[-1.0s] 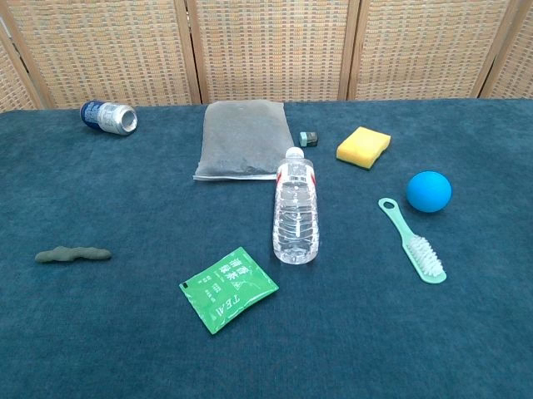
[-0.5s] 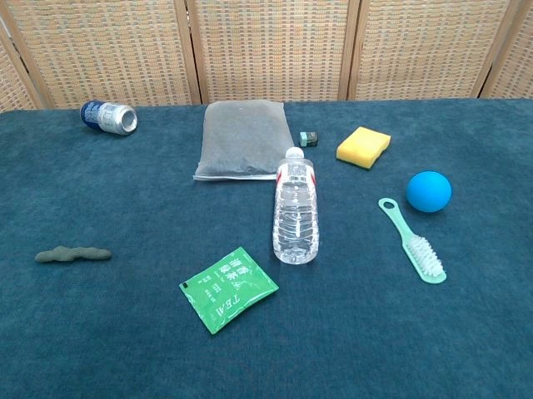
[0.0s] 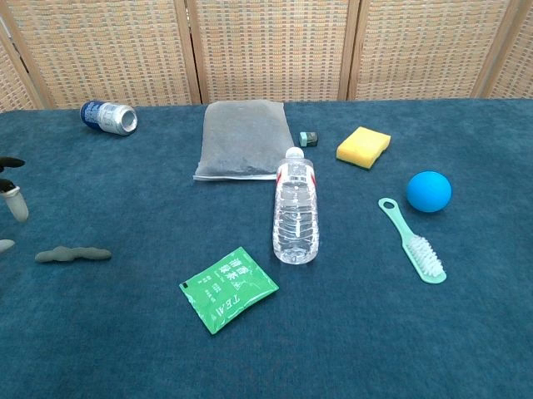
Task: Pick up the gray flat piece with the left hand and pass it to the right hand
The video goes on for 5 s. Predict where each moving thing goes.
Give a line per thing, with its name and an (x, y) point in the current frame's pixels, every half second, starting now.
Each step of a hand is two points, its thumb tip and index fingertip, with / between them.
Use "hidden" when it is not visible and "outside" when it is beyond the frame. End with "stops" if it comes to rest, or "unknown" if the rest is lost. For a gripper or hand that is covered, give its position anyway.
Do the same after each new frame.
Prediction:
gray clay strip: (72, 254) (72, 254) (74, 253) (77, 252) (79, 251) (83, 243) (123, 186) (211, 133) (330, 112) (357, 111) (367, 116)
left robot hand: (12, 243)/(22, 219) (43, 261)/(50, 241) (53, 260)/(58, 243) (60, 258)/(65, 244) (63, 256)/(69, 245) (68, 248)/(74, 239) (108, 200)/(113, 187) (198, 155)/(201, 141) (311, 141)/(312, 130) (336, 142)/(338, 131) (348, 144)/(349, 133)
right robot hand: outside outside outside outside outside outside outside outside (472, 104)/(419, 33) (436, 111)/(397, 59) (398, 110)/(378, 76)

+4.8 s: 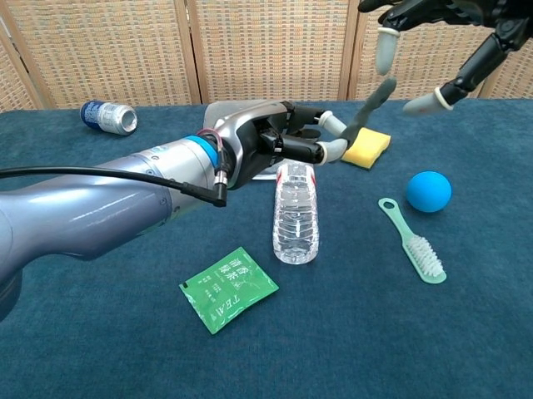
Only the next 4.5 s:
gray clay strip: (364, 115) (371, 117) (376, 118) (376, 119) (376, 121) (376, 119) (377, 117) (378, 116) (362, 110) (253, 105)
left robot hand: (345, 144)/(346, 133) (353, 146)/(353, 134) (358, 147)/(358, 137) (359, 149)/(359, 139) (358, 150)/(359, 140) (359, 148)/(359, 139) (360, 147)/(360, 138) (359, 145)/(358, 135) (330, 139)/(331, 131) (231, 121)/(233, 113)
right robot hand: (406, 109)/(382, 72) (387, 111)/(372, 82) (380, 112)/(370, 91) (382, 114)/(371, 97) (380, 116)/(370, 100) (379, 115)/(370, 101) (380, 113)/(377, 102) (384, 107)/(384, 98) (401, 85)/(401, 77) (437, 62)/(438, 55)

